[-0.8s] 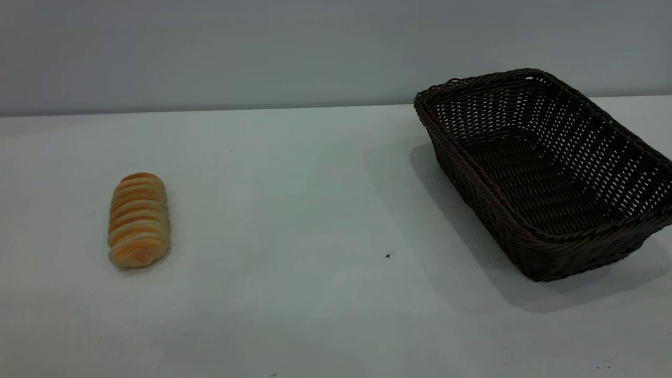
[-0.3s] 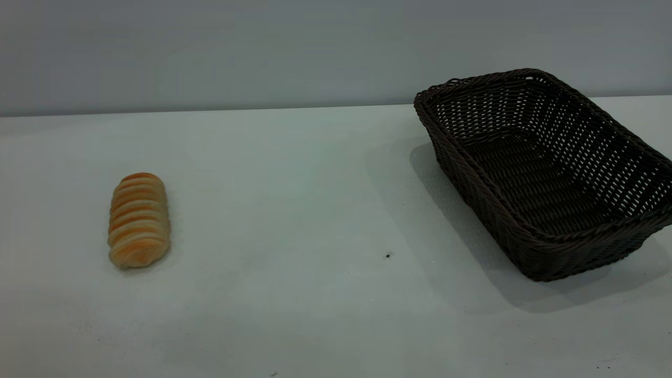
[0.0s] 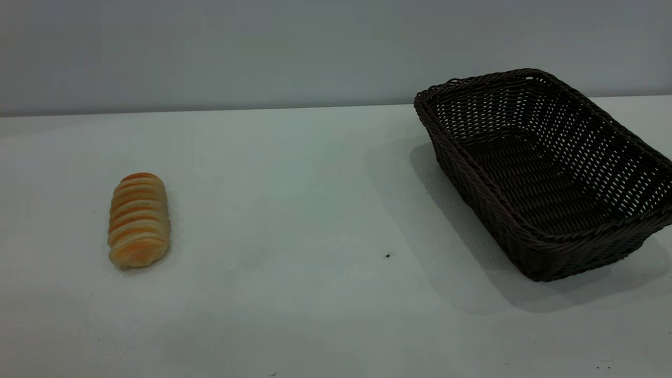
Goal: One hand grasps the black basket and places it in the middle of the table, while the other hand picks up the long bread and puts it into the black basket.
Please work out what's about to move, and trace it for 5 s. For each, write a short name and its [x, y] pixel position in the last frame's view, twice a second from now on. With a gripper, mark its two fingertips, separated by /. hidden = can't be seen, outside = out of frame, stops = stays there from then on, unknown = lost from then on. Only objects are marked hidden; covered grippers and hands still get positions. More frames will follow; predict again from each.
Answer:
black wicker basket: [548, 174] [548, 174] [548, 174] [548, 174] [548, 174] [512, 175] [451, 177] [390, 178] [366, 183] [355, 188] [355, 188]
robot's left gripper: outside outside outside outside outside outside outside outside outside/[32, 54] [61, 155]/[110, 155] [97, 199]/[140, 201]
robot's right gripper: outside outside outside outside [600, 190]/[653, 225] [572, 212]/[610, 252] [590, 232]/[595, 239] [500, 162]/[507, 165] [459, 188]/[465, 190] [466, 128]/[502, 133] outside

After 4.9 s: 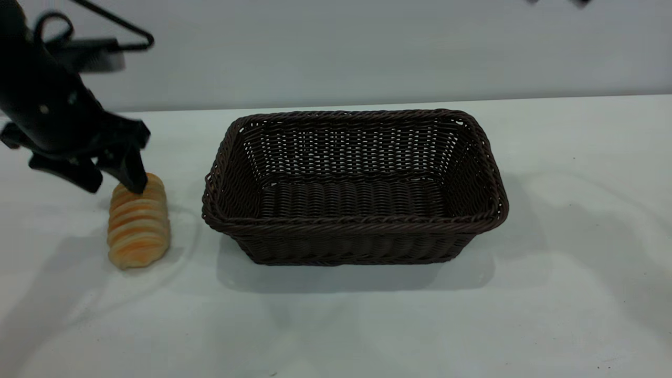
long ridged bread: [139, 220] [136, 220] [131, 185] [152, 96] [258, 159] [335, 204] stops
robot's left gripper: [98, 185]/[141, 187] [106, 229]/[147, 229] [120, 193]/[126, 193] [172, 66]/[178, 67] [320, 182]/[326, 183] [298, 165]/[349, 179] outside outside outside outside outside

